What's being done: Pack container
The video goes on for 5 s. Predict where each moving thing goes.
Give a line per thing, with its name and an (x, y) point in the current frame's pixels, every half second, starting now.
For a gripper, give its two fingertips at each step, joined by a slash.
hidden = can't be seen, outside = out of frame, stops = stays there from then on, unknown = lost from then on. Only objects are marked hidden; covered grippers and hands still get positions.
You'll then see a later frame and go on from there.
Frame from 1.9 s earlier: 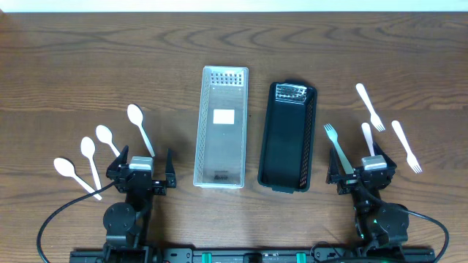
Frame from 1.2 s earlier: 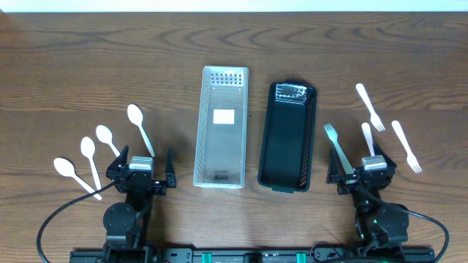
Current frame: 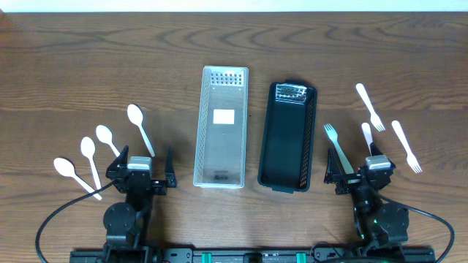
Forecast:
black plastic basket: (287, 136) (287, 136) (287, 136) (287, 136) (281, 135) (274, 135) stops
robot's left gripper: (128, 148)/(168, 151) (123, 148)/(164, 146) (131, 144)/(169, 141) (134, 146)/(171, 143) (134, 146)/(171, 143) (134, 146)/(171, 143) (134, 146)/(171, 143) (133, 145)/(171, 143) (127, 144)/(166, 142) stops
robot's right gripper: (331, 149)/(370, 144) (332, 130)/(372, 125) (342, 117)/(346, 117) (326, 137)/(328, 137) (305, 138)/(307, 138) (297, 136)/(299, 136) (299, 137)/(301, 137) (342, 102)/(375, 107) (348, 128)/(388, 133) (328, 135)/(365, 133) (322, 145)/(355, 137)

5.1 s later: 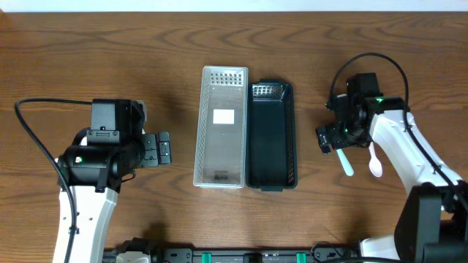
light teal plastic fork: (339, 149) (339, 149) (339, 149) (339, 149) (339, 149) (339, 149) (339, 149) (337, 150) (336, 150) (336, 141) (306, 125)
robot's right gripper: (320, 144)/(353, 136) (316, 140)/(346, 131) (315, 137)/(345, 125) (316, 138)/(344, 125) (313, 139)/(341, 126) (313, 140)/(341, 127) (319, 144)/(338, 136) (323, 142)/(334, 138) (325, 142)/(331, 139) (326, 145)/(333, 144) (307, 87)/(314, 88)

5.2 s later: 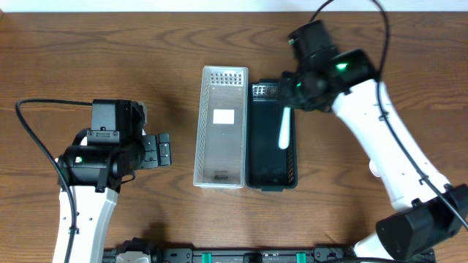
light teal plastic fork: (287, 119) (275, 146) stops
white plastic spoon: (371, 150) (371, 150) (371, 150) (371, 150) (371, 150) (371, 150) (371, 150) (371, 150) (371, 150) (372, 150) (345, 135)
robot's right gripper: (284, 96)/(291, 98) (269, 129)/(278, 130) (265, 116)/(285, 114) (361, 90)/(403, 98) (358, 138)/(395, 140) (357, 149)/(390, 150) (356, 150)/(388, 152) (355, 152)/(387, 153) (364, 151)/(380, 152) (370, 151)/(375, 151) (363, 147)/(367, 147)

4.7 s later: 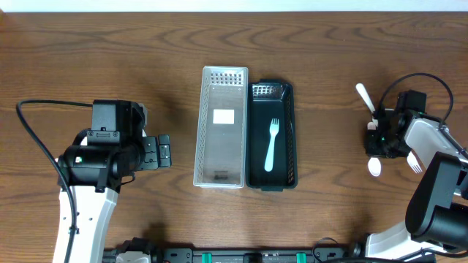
white plastic spoon: (373, 150) (326, 126) (279, 102) (265, 132) (261, 140) stops
robot's right gripper: (371, 150)/(374, 151) (354, 118)/(357, 118) (277, 101)/(280, 100) (266, 134)/(277, 132) (262, 114)/(297, 108) (380, 54)/(419, 59) (370, 101)/(402, 99) (361, 112)/(389, 111) (365, 112)/(383, 111) (372, 111)/(377, 111) (370, 113)/(372, 113)

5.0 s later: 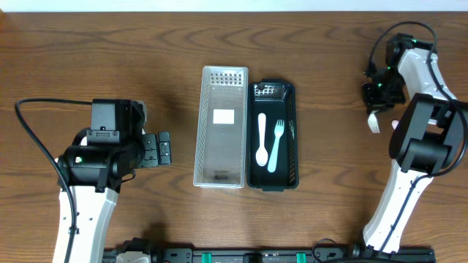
white plastic fork: (370, 109) (331, 68) (290, 116) (261, 144) (255, 143) stops
white plastic fork: (407, 147) hidden hidden (407, 147) (407, 147) (407, 147) (407, 147) (407, 147) (406, 147) (395, 141) (388, 137)
robot's right gripper: (370, 113)/(372, 113) (332, 73)/(335, 72) (266, 123)/(268, 122) (258, 143)/(272, 141) (327, 79)/(354, 81) (418, 122)/(448, 131) (396, 136)/(424, 144) (396, 141)/(414, 146) (400, 144)/(409, 146) (396, 141)/(401, 143) (369, 95)/(376, 94)

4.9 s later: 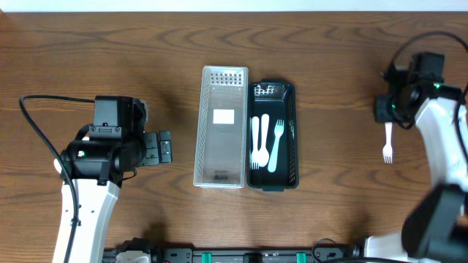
white plastic fork: (388, 137) (388, 137) (388, 137) (387, 137) (386, 137) (377, 119) (332, 117) (273, 130) (265, 141) stops
robot's left gripper: (127, 147)/(166, 145) (127, 147)/(166, 145) (127, 147)/(166, 145) (127, 147)/(166, 145) (127, 147)/(166, 145) (127, 147)/(166, 145) (127, 147)/(166, 145) (127, 147)/(166, 145) (127, 148)/(166, 146) (113, 109)/(153, 99) (124, 126)/(156, 113)
robot's right gripper: (378, 107)/(384, 107) (360, 94)/(387, 92) (386, 119)/(414, 124) (373, 131)/(397, 136) (380, 133)/(388, 135) (379, 132)/(383, 132) (321, 88)/(325, 87) (269, 129)/(272, 128) (263, 117)/(280, 113) (352, 67)/(392, 76) (353, 88)/(391, 96)

